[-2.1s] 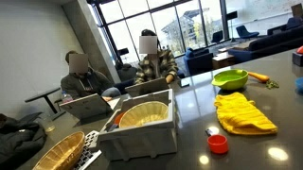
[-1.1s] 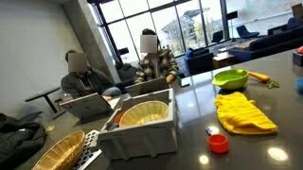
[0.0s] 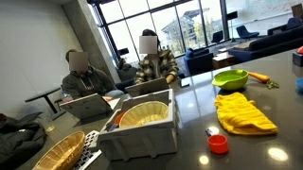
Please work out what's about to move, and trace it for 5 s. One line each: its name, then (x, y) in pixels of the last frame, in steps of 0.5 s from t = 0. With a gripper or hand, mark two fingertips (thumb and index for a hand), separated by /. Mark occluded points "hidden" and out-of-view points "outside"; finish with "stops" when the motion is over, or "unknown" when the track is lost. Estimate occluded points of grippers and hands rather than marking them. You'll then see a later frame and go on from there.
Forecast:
gripper: outside (266, 4)/(265, 17) (259, 31)/(263, 42) (247, 37)/(250, 45) (237, 44)/(239, 49) (237, 44)/(239, 49) (226, 35)/(227, 40) (224, 44)/(226, 50) (231, 51)/(232, 58) (237, 54)/(238, 60) (238, 61)/(237, 68)

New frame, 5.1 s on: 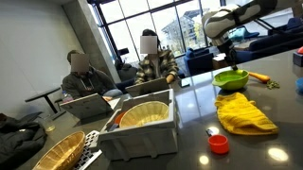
gripper: (238, 63)/(237, 69) (240, 66)/(238, 73) (244, 67)/(241, 75) (242, 70)/(240, 77) (235, 75)/(233, 82) (238, 77)/(236, 85) (239, 75)/(236, 83) (236, 68)/(233, 76) (235, 67)/(233, 75) (241, 73)/(238, 81) (244, 75)/(241, 82)

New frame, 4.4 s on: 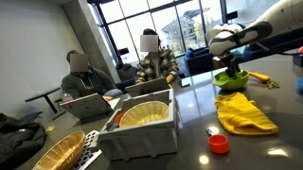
gripper: (239, 72)/(237, 80) (243, 75)/(241, 82) (244, 78)/(243, 80) (243, 78)/(243, 78) (242, 75)/(242, 75) (242, 73)/(240, 77) (241, 75)/(237, 83) (241, 76)/(237, 83) (240, 73)/(236, 80) (241, 73)/(237, 81) (245, 73)/(242, 80)

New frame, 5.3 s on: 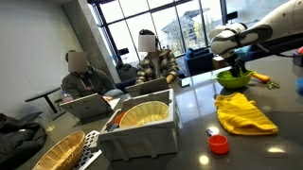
gripper: (246, 73)/(242, 80) (245, 73)/(242, 80) (244, 75)/(240, 82) (242, 79)/(241, 81) (242, 80)/(242, 80) (240, 77)/(240, 77) (237, 70)/(237, 71) (239, 69)/(236, 74) (241, 64)/(237, 72) (248, 62)/(245, 69) (245, 62)/(243, 68)

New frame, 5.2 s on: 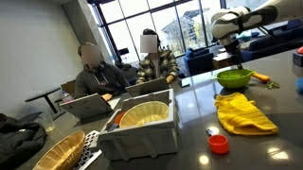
hand on the right: (165, 82)/(167, 85) (165, 82)/(167, 85) (165, 82)/(167, 85) (165, 82)/(167, 85) (165, 82)/(167, 85) (165, 82)/(167, 85) (165, 82)/(167, 85) (165, 82)/(167, 85) (165, 82)/(167, 85) (161, 71)/(160, 72) (156, 55)/(151, 55)
gripper: (243, 63)/(242, 69) (243, 67)/(243, 72) (242, 70)/(243, 74) (242, 73)/(242, 76) (241, 74)/(240, 78) (236, 74)/(234, 78) (238, 77)/(234, 81) (241, 76)/(236, 81) (243, 76)/(238, 81) (245, 77)/(240, 82) (245, 79)/(241, 83)

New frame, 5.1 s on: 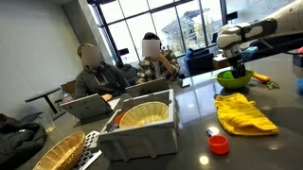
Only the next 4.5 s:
hand on the right: (155, 53)/(150, 52) (155, 53)/(150, 52) (154, 53)/(149, 52) (160, 67)/(158, 68) (166, 83)/(168, 86) stops
gripper: (245, 80)/(241, 83) (244, 82)/(244, 83) (244, 82)/(244, 82) (243, 78)/(243, 79) (242, 72)/(242, 72) (242, 69)/(239, 72) (246, 68)/(240, 75) (247, 68)/(240, 76) stops

